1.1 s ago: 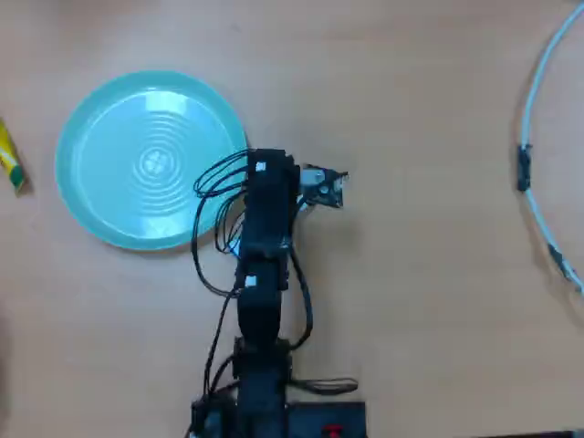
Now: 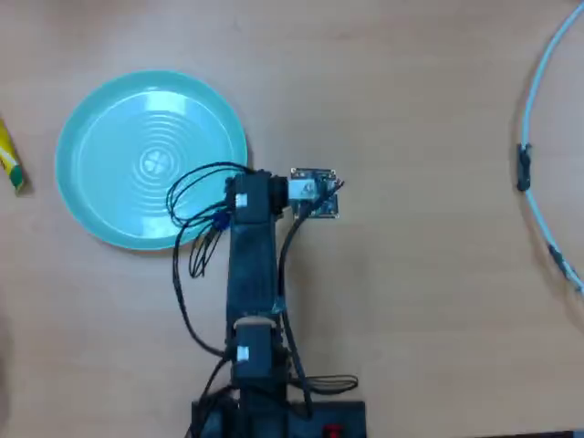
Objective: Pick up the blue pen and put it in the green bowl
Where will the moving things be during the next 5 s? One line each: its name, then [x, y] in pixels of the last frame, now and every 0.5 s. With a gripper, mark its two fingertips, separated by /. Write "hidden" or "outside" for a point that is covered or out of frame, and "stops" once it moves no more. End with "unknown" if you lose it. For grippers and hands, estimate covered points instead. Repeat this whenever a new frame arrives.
blue and white marker pen: [260, 200] [252, 195] [235, 187] [184, 164] [167, 155] [149, 145] [154, 148] [149, 143] [149, 145] [150, 148] [151, 151]
gripper: [248, 200]/[254, 214] [241, 189]/[248, 203] [223, 173]/[232, 187] [156, 154]/[169, 165] [114, 134]/[128, 144] [113, 131]/[126, 141] [124, 146]/[135, 155] [122, 143]/[133, 152] [127, 152]/[141, 164] [122, 146]/[146, 171] [148, 191]/[166, 206]

